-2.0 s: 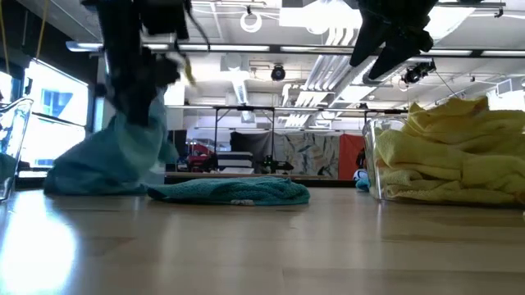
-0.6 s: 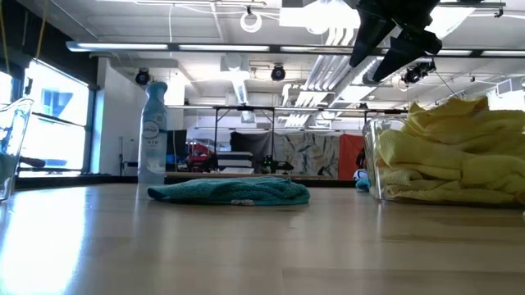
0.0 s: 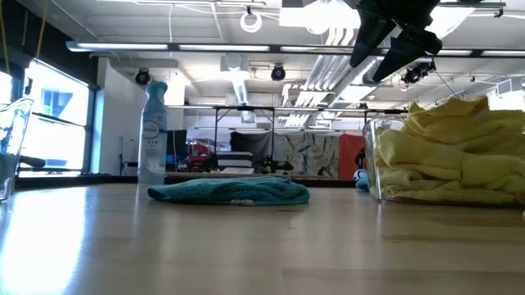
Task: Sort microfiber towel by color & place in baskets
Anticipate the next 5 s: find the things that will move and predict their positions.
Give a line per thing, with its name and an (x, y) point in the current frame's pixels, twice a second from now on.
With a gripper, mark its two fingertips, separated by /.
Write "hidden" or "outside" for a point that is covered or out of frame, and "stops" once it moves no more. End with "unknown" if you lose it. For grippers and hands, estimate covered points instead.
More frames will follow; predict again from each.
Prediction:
robot's left gripper: outside outside outside outside outside outside outside (71, 1)/outside (125, 33)/(131, 24) (137, 31)/(144, 22) (137, 32)/(144, 23)
robot's right gripper: (352, 67)/(375, 81) (352, 67)/(375, 81) (352, 67)/(375, 81) (356, 69)/(379, 83) (357, 70)/(380, 84) (356, 69)/(381, 84) (361, 75)/(390, 89) (379, 107)/(408, 109) (384, 139)/(410, 136) (378, 179)/(401, 175) (377, 201)/(391, 199)

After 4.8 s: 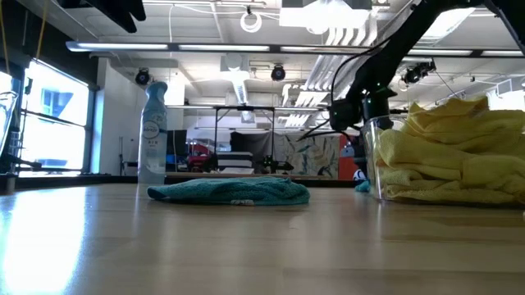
teal microfiber towel: (378, 185) (369, 165) (346, 91) (327, 49) (323, 28) (322, 28) (316, 24) (267, 33) (139, 23) hidden hidden
robot's left gripper: (137, 32)/(144, 22) (143, 32)/(150, 23) (188, 20)/(194, 14) outside (290, 22)/(304, 7) (298, 16)/outside (296, 31)/(305, 20) (256, 27)/(256, 27) outside outside outside
robot's right gripper: (377, 198)/(399, 195) (368, 175)/(369, 175) (332, 76)/(333, 77) (314, 29)/(314, 30) (311, 7)/(312, 8) (311, 7)/(312, 8) outside (312, 8)/(319, 24) (327, 19)/(338, 40) (332, 4)/(344, 29) outside/(350, 23)

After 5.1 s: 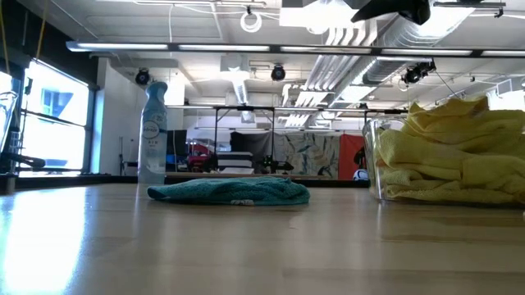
robot's right gripper: outside/(351, 21) outside/(359, 23) outside/(359, 24) outside/(359, 25) (346, 1)/(361, 27) (351, 8)/(366, 32) (352, 10)/(367, 34) (353, 9)/(368, 33) outside/(424, 9) outside outside

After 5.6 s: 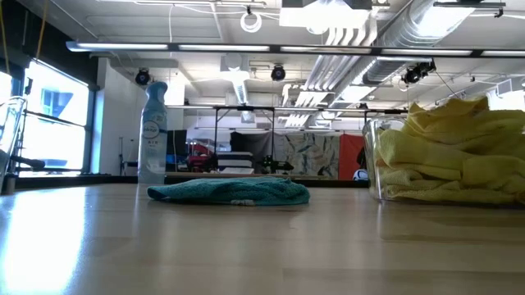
yellow microfiber towel: hidden (509, 224) (439, 34) (430, 60) (430, 85) (435, 110) (441, 135) (443, 130) (443, 113) (446, 125) (449, 136)
robot's left gripper: outside outside outside (139, 23)/(139, 15) (172, 45)/(175, 42) (200, 55)/(204, 52) stops
robot's right gripper: outside outside outside (419, 27)/(419, 28) (451, 60)/(451, 60) (455, 130)/(455, 130) (438, 183)/(442, 184) (440, 157)/(457, 158) (415, 86)/(429, 90) (433, 94)/(448, 97) (454, 186)/(473, 188)

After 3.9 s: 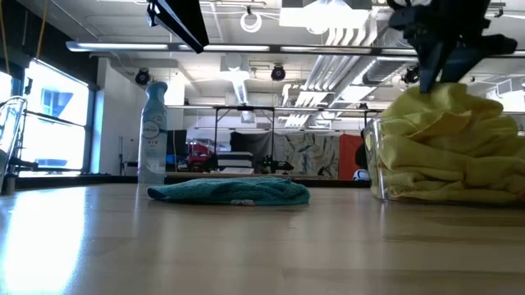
teal microfiber towel with tag: (233, 192) (233, 192) (233, 192) (233, 192) (233, 192) (233, 192) (233, 192) (233, 192) (233, 192) (235, 192) (218, 170)
yellow microfiber towel: (443, 111) (445, 122) (448, 134) (448, 136) (444, 124) (447, 135) (450, 133) (450, 125) stops
robot's left gripper: (203, 53)/(207, 48) (203, 53)/(206, 48) (201, 54)/(204, 50) (201, 54)/(204, 50) (201, 54)/(204, 50) (200, 54)/(204, 49) (200, 54)/(204, 49) (199, 55)/(203, 50) (226, 97)/(231, 95) (229, 193)/(234, 195) (223, 194)/(224, 194)
robot's right gripper: (425, 97)/(441, 100) (423, 82)/(438, 87) (452, 175)/(470, 177) (454, 141)/(471, 143) (429, 70)/(444, 73) (449, 160)/(466, 160) (450, 164)/(468, 165) (441, 99)/(457, 100) (410, 58)/(423, 63) (403, 54)/(416, 60) (401, 53)/(413, 59)

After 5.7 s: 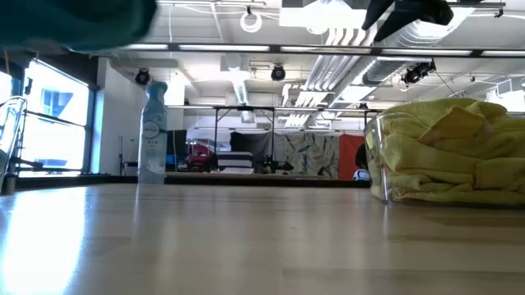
robot's left gripper: outside outside outside outside outside outside outside outside outside (138, 14)/(138, 14) (187, 25)/(187, 25)
robot's right gripper: (365, 31)/(376, 42) (356, 43)/(368, 52) (337, 47)/(351, 58) (349, 28)/(363, 42) (351, 22)/(364, 37) (351, 22)/(364, 37) (350, 21)/(364, 37) (351, 22)/(364, 37) (370, 39)/(379, 49) (357, 45)/(365, 52) (350, 58)/(357, 61)

